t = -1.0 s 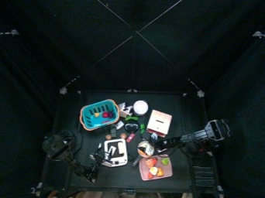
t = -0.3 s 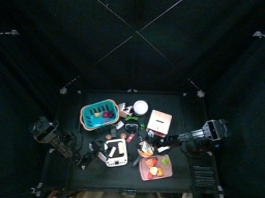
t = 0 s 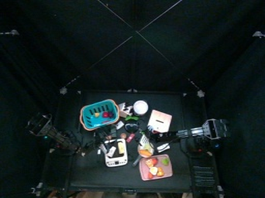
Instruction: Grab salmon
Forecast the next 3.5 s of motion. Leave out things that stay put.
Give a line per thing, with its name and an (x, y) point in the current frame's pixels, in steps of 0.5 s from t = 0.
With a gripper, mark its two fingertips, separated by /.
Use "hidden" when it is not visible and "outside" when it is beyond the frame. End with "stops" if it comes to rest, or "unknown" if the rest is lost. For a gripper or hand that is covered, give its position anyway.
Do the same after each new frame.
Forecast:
white slotted spatula: (145, 138) (144, 129) (140, 131) (139, 135) (137, 138) stops
robot's left gripper: (112, 133)/(117, 141) (112, 124)/(115, 132) (112, 123)/(114, 133) (108, 123)/(109, 133) stops
robot's right gripper: (133, 139)/(137, 132) (133, 130)/(139, 125) (131, 131)/(137, 126) (131, 141)/(133, 132) (130, 141)/(130, 132) stops

